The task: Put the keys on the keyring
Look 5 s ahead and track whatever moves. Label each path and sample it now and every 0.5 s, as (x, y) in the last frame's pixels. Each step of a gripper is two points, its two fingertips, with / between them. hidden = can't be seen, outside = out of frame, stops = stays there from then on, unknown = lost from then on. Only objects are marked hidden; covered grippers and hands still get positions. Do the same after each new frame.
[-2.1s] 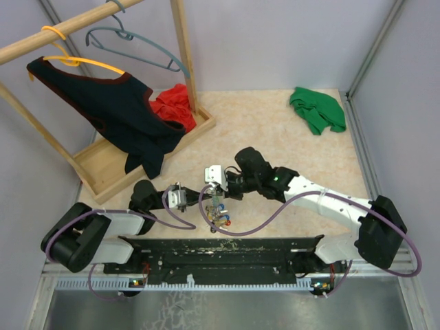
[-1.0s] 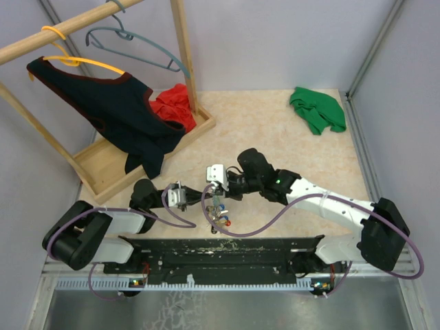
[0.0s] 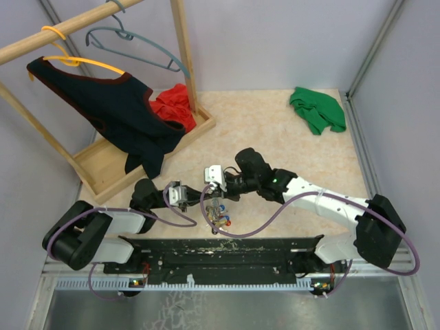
large keyring with colored key tags: (216, 206) (216, 205) (216, 204) (215, 203) (215, 201) (213, 198) (210, 193) (207, 190) stops
key with green tag: hidden hidden hidden hidden hidden hidden hidden hidden (232, 190) (228, 194) (225, 198)
robot's left gripper: (212, 196)/(212, 196) (212, 193)/(212, 193) (212, 192)/(212, 192) (210, 189)/(210, 189) (209, 188)/(209, 188) (208, 185)/(208, 185) (205, 180)/(205, 180) stops
robot's right gripper: (211, 196)/(211, 195) (214, 193)/(214, 192) (213, 192)/(213, 192) (212, 190)/(212, 189) (210, 189)/(210, 189) (213, 194)/(213, 190) (222, 193)/(226, 183) (229, 190)/(236, 182) (231, 185)/(235, 180) (229, 189)/(233, 184) (227, 193)/(229, 192)

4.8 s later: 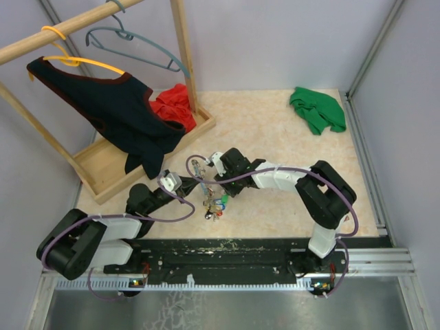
key with green tag: (225, 197) (227, 199) (249, 195) (254, 186) (250, 184) stops
robot's right gripper: (228, 194)/(231, 189) (232, 194)/(232, 193) (256, 186)/(257, 185) (259, 178)/(259, 177) (245, 177)/(246, 176) (239, 178)/(243, 173) (246, 172)/(252, 168) (241, 179)/(246, 177) (242, 179)/(245, 178) (243, 181)/(245, 180) (246, 180)/(246, 180)

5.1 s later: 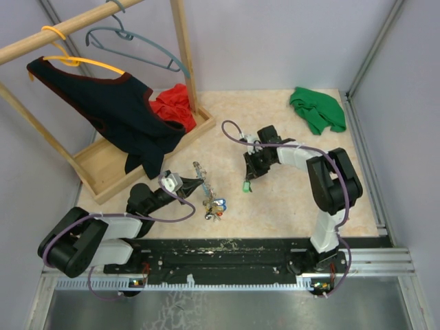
large keyring with colored key tags: (208, 190) (209, 191) (211, 196) (213, 199) stops
key with green tag: (247, 186) (238, 175) (232, 187) hidden hidden hidden hidden hidden hidden hidden hidden
robot's left gripper: (203, 180)/(203, 180) (205, 183)/(205, 183) (208, 189)/(208, 189) (210, 192)/(210, 192) stops
robot's right gripper: (246, 180)/(247, 180) (240, 173)/(240, 173) (230, 180)/(230, 180) (217, 192)/(217, 191) stops

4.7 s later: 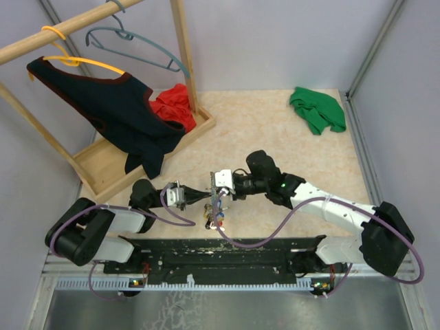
robot's left gripper: (211, 195)/(211, 195) (211, 195)/(211, 195) (211, 193)/(211, 193) (210, 191)/(210, 191) (209, 188)/(209, 188) (208, 184)/(208, 184) (208, 183)/(208, 183) (206, 183)/(208, 189) (212, 188)/(213, 194) (214, 187)/(215, 192) (216, 189)/(216, 189)

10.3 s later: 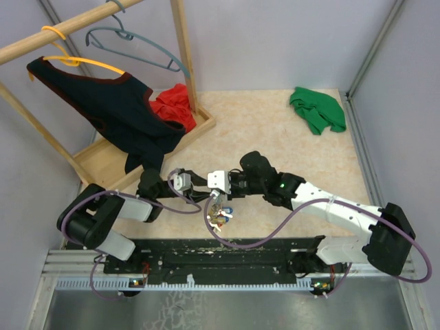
large keyring with colored key tags: (219, 204) (219, 204) (219, 204) (219, 204) (219, 204) (219, 204) (221, 203) (221, 201) (220, 198) (224, 189) (228, 185)
key with green tag: hidden (219, 199) (219, 199) (219, 199) (219, 199) (219, 199) hidden hidden hidden (239, 173) (244, 179)
robot's left gripper: (217, 185)/(217, 193) (212, 184)/(213, 191) (214, 186)/(214, 191) (216, 188)/(215, 194) (218, 187)/(217, 194) (218, 191)/(218, 191) (218, 188)/(218, 188) (217, 186)/(217, 186) (216, 179)/(216, 179) (229, 165)/(229, 165) (228, 154)/(235, 162)
robot's right gripper: (219, 187)/(219, 186) (218, 187)/(218, 186) (218, 187)/(218, 187) (218, 188)/(218, 187) (217, 189)/(217, 188) (218, 189)/(218, 188) (223, 191)/(223, 190) (220, 192)/(220, 191) (222, 186)/(222, 185) (235, 191)/(236, 190) (246, 186)/(260, 179)

